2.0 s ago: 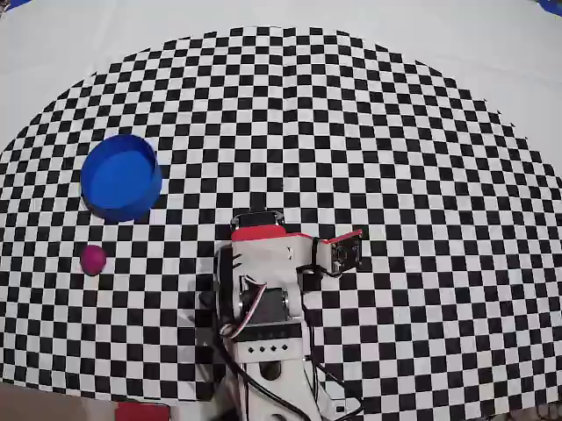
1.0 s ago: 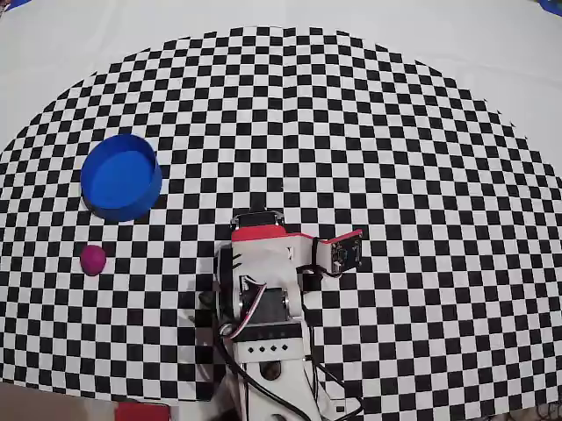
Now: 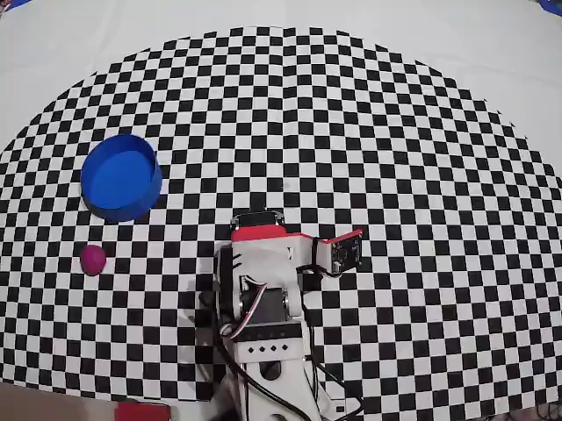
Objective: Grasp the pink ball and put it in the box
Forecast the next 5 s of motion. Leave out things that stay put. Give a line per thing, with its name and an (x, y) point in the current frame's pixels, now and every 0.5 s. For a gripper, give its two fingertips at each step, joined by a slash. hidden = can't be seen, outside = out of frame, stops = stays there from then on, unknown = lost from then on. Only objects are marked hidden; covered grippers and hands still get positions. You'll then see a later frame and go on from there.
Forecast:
gripper: (262, 187)/(262, 186) (262, 187)/(262, 186) (260, 187)/(260, 187) (262, 177)/(262, 177) (256, 127)/(256, 126) (261, 110)/(261, 110) (268, 110)/(268, 110) (268, 108)/(264, 108) (268, 101)/(218, 105) (252, 104)/(203, 110) (197, 113)/(150, 129)

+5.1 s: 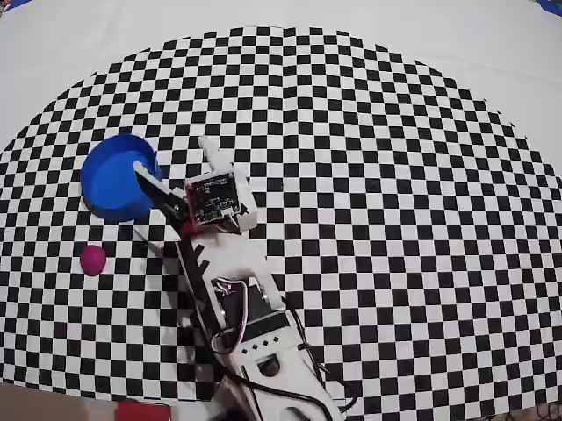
gripper: (187, 117)/(141, 134) (144, 137)/(102, 161) (116, 154)/(78, 184) (100, 172)/(66, 205) (83, 188)/(52, 224) (85, 197)/(56, 231) (86, 207)/(59, 241) (83, 205)/(57, 238) (84, 206)/(58, 238) (90, 202)/(64, 233) (90, 203)/(65, 234)

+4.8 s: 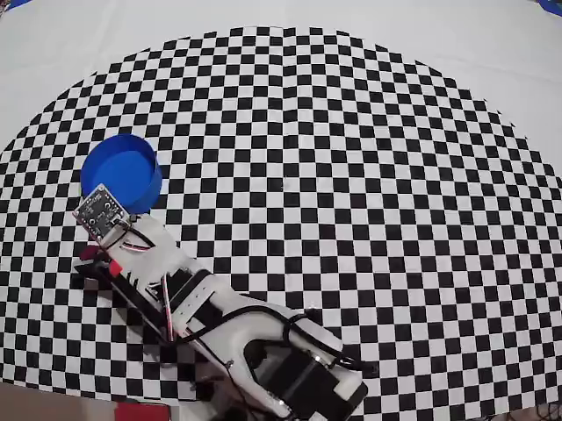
gripper: (90, 202)/(64, 233) (91, 205)/(66, 235) (90, 205)/(66, 235) (91, 210)/(68, 240) (89, 211)/(67, 242) (89, 214)/(67, 245) (89, 215)/(67, 245) (88, 218)/(67, 248) stops

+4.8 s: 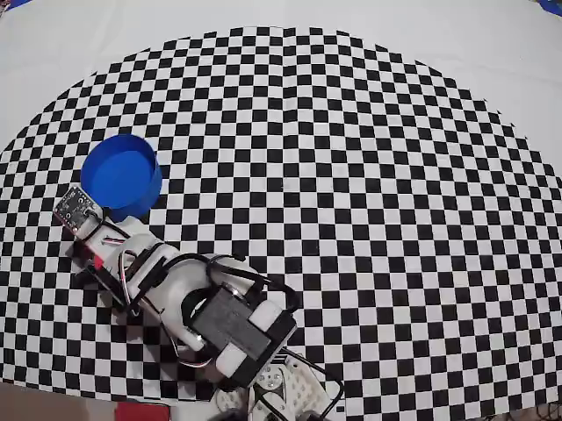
gripper: (87, 218)/(66, 247) (88, 221)/(67, 250) (88, 221)/(68, 250) (87, 220)/(66, 249) (86, 219)/(65, 248) (85, 218)/(74, 234) (85, 218)/(76, 231) (77, 209)/(68, 222) (70, 193)/(60, 207) (75, 178)/(64, 191) (82, 174)/(70, 187)

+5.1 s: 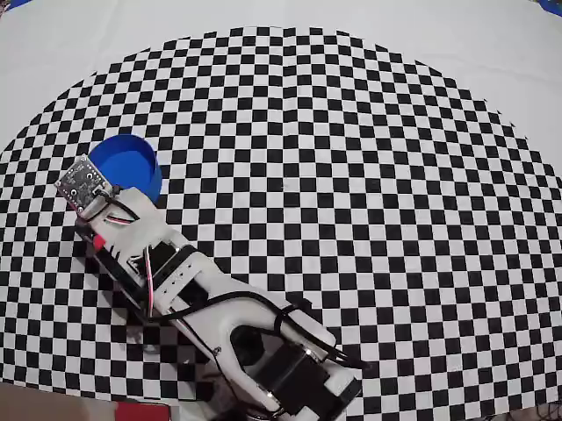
gripper: (81, 175)/(69, 189) (88, 169)/(75, 182) (108, 152)/(94, 164) (116, 146)/(102, 158) (114, 133)/(99, 144) (116, 129)/(102, 140) (120, 125)/(105, 136) stops

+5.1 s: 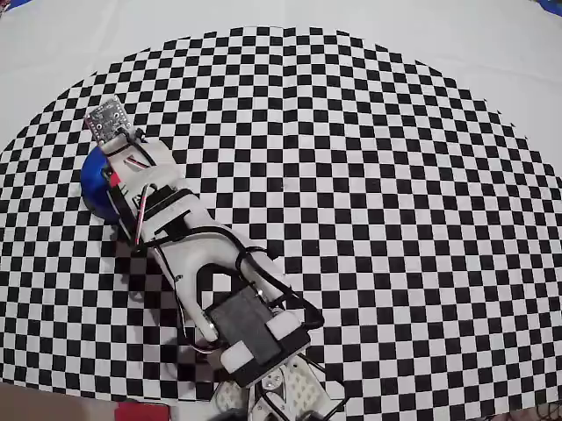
gripper: (117, 124)/(103, 134) (117, 124)/(103, 134) (115, 120)/(93, 137) (121, 87)/(94, 95) (227, 48)/(208, 33) (259, 60)/(259, 60) (272, 132)/(272, 131) (266, 175)/(266, 175) (262, 186)/(262, 186) stops

